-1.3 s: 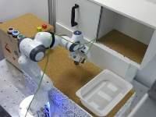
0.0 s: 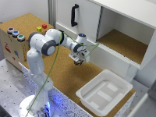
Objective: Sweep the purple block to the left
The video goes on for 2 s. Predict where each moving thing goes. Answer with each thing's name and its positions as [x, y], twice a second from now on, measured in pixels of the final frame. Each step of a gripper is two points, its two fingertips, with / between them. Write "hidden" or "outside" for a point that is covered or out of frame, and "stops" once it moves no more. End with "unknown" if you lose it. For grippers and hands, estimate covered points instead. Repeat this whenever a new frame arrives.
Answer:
purple block: [76, 63] [74, 61] [72, 59] [68, 56] [66, 55]
gripper: [81, 61]/[81, 61] [78, 59]/[78, 59] [74, 57]/[74, 57] [70, 55]/[70, 55] [70, 52]/[70, 52]

